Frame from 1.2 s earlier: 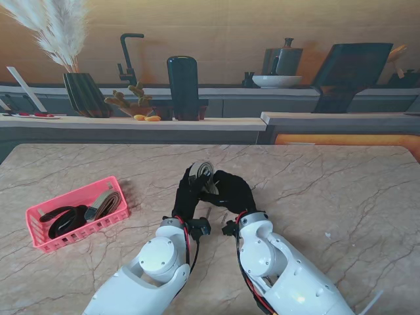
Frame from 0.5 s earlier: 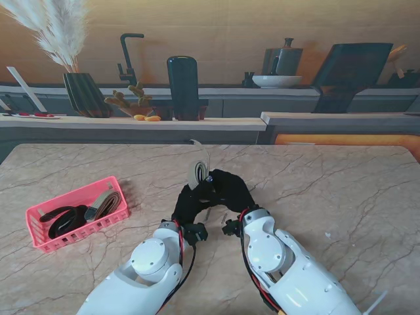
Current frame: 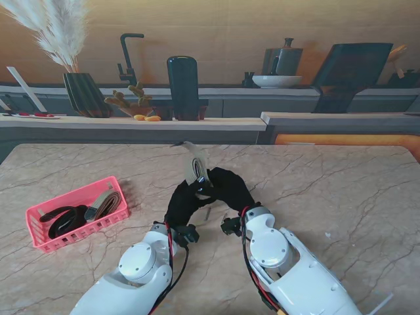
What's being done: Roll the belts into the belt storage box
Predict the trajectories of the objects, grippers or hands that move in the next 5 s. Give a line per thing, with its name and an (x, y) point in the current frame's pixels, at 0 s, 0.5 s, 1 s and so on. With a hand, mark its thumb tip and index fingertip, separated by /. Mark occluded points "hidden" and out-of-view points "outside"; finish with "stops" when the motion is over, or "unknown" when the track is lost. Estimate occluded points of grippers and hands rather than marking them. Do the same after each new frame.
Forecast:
rolled grey canvas belt: (198, 174) (193, 174) (189, 173) (165, 173) (128, 173) (95, 178) (86, 191) (84, 200) (83, 202) (82, 204) (81, 206)
left hand: (202, 179)/(189, 177) (199, 179)/(185, 176) (197, 177)/(181, 175) (175, 179)/(157, 171) (140, 183)/(121, 165) (107, 191)/(88, 167) (90, 204)/(77, 180) (92, 210)/(76, 189) (93, 212)/(77, 192) (90, 215)/(74, 194) (88, 218)/(75, 194)
right hand: (198, 195)/(206, 171) (196, 192)/(203, 174) (194, 192)/(200, 175) (201, 195)/(205, 179) (214, 197)/(215, 183) (224, 199)/(224, 187) (224, 199)/(224, 188) (225, 199)/(225, 189) (226, 198)/(226, 188) stops

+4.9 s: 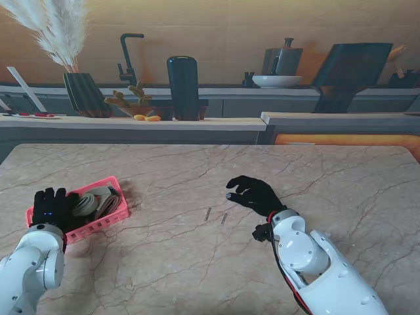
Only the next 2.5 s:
left hand: (88, 217)/(75, 194) (86, 220)/(75, 192) (92, 216)/(82, 185) (121, 206)/(111, 180) (157, 210)/(155, 188) (166, 211)/(169, 186)
right hand: (227, 196)/(226, 187) (227, 196)/(227, 187) (227, 195)/(227, 187) (229, 197)/(229, 182) (230, 205)/(230, 180) (233, 213)/(232, 182)

